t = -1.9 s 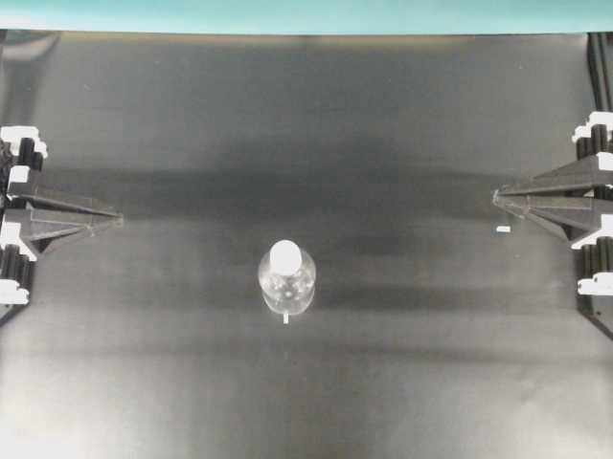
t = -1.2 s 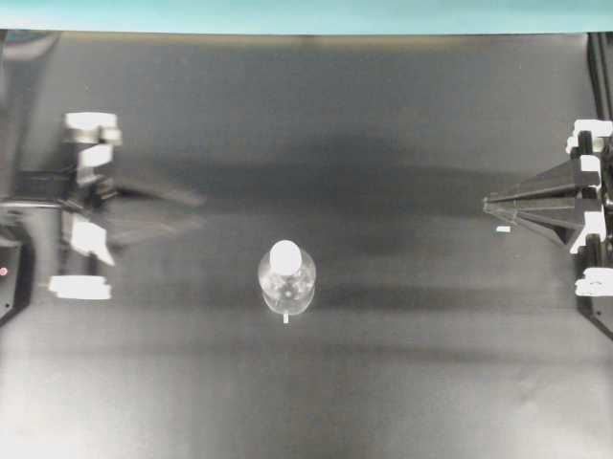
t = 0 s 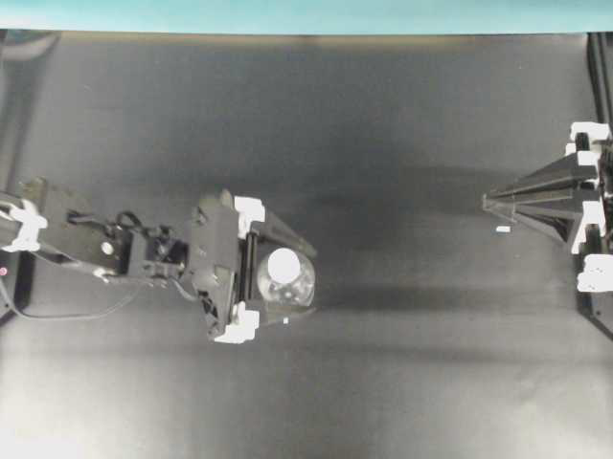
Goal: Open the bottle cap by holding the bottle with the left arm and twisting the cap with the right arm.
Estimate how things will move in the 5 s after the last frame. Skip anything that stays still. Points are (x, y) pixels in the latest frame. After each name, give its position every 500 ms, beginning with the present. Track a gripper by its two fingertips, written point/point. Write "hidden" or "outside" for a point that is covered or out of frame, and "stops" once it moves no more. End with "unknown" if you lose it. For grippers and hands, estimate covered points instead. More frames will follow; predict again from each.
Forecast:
robot's left gripper: (331, 241)/(327, 308) (323, 258)/(320, 318) (319, 266)/(316, 319) (317, 270)/(313, 322) stops
robot's right gripper: (494, 206)/(493, 197) (493, 208)/(493, 199) (460, 237)/(460, 228) (367, 291)/(382, 235) (269, 258)/(324, 219) (263, 281)/(312, 240) (274, 273)/(300, 249) (285, 280)/(298, 247) (297, 279)/(287, 244) (299, 284)/(283, 251) (297, 281)/(280, 249)

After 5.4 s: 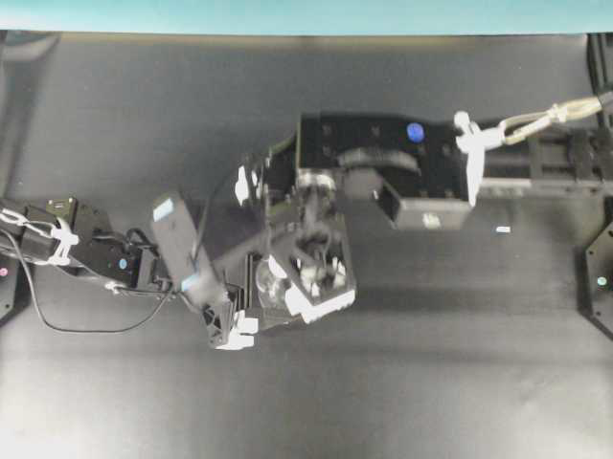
robot's right gripper: (306, 294)/(277, 234) (304, 285)/(295, 214) (281, 255)/(332, 203) (258, 278)/(307, 230) (264, 279)/(305, 239) (277, 276)/(297, 246) (291, 278)/(286, 242) (294, 280)/(275, 249) (298, 279)/(275, 250) (298, 279)/(275, 248) (311, 293)/(284, 230)

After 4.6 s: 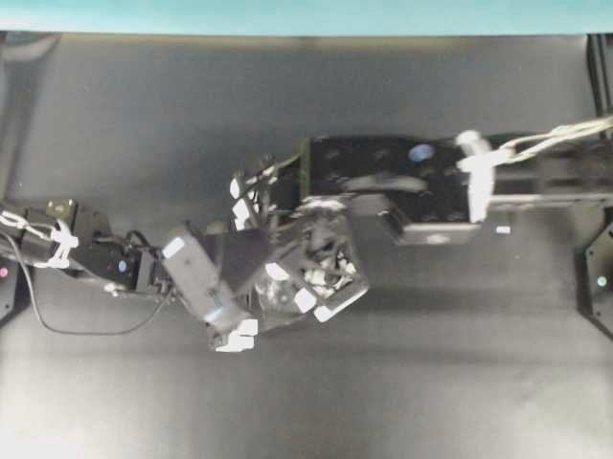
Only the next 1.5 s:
robot's right gripper: (304, 287)/(275, 244) (317, 290)/(291, 225) (346, 276)/(334, 202) (395, 274)/(395, 201)

